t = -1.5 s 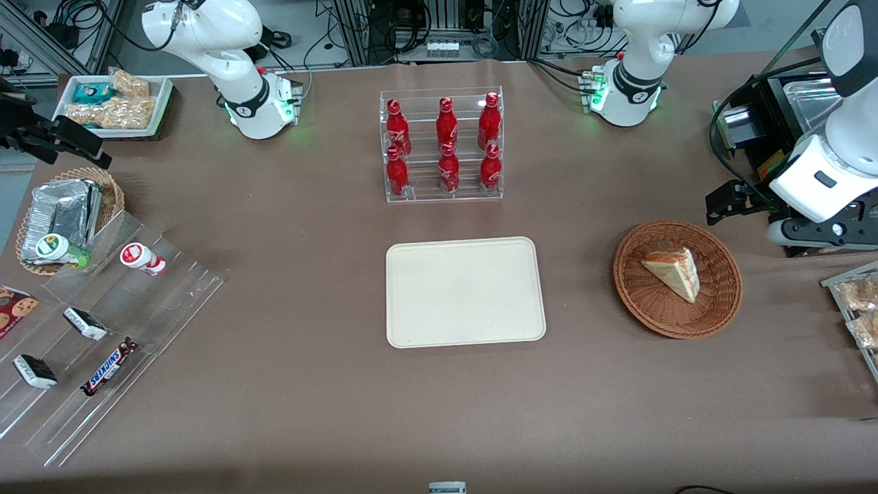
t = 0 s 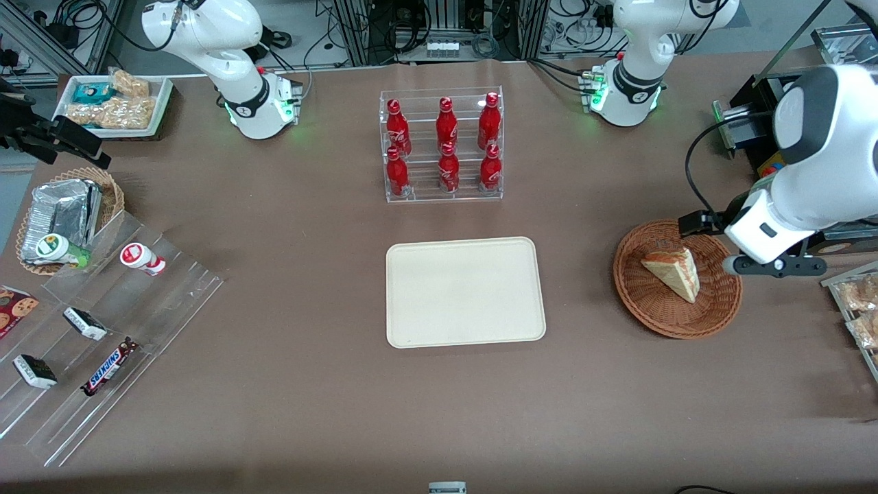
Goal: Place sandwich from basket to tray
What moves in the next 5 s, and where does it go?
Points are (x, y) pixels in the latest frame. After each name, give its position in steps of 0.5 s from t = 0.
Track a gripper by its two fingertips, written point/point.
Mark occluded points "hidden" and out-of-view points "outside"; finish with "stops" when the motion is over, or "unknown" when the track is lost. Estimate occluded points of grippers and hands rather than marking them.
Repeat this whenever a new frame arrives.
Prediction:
triangular sandwich: (675, 272) (675, 272) (675, 272) (675, 272) (664, 275) (628, 285) (551, 286) (489, 284) (466, 286) stops
gripper: (684, 234)/(733, 234) (674, 253)/(717, 251) (690, 269)/(718, 245) (681, 280)/(694, 248) (676, 275)/(682, 256) (663, 286)/(668, 275) (539, 280)/(544, 276) (471, 266)/(476, 264) (465, 271)/(470, 270) (459, 278)/(475, 275) (452, 282)/(493, 275)

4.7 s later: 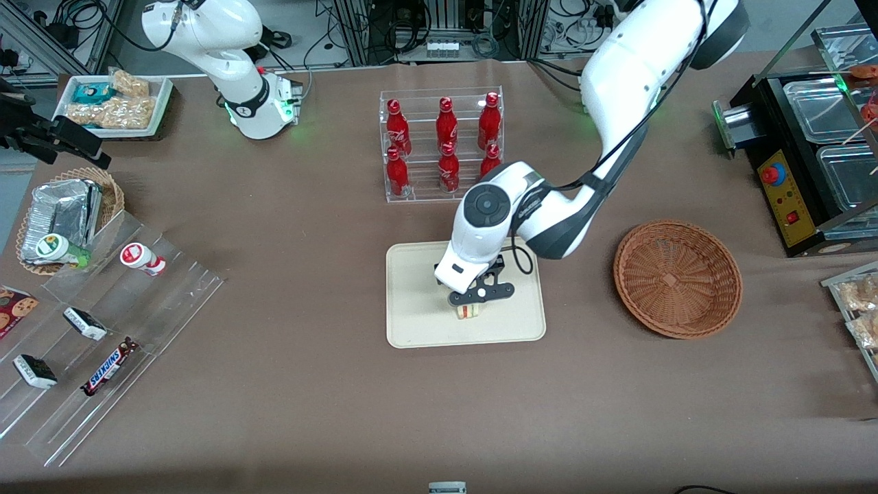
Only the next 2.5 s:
gripper: (451, 285)/(479, 280) (476, 287)/(520, 276) (560, 311)/(601, 291) (615, 287)/(660, 269) (697, 228)/(751, 226) (747, 200)/(804, 201)

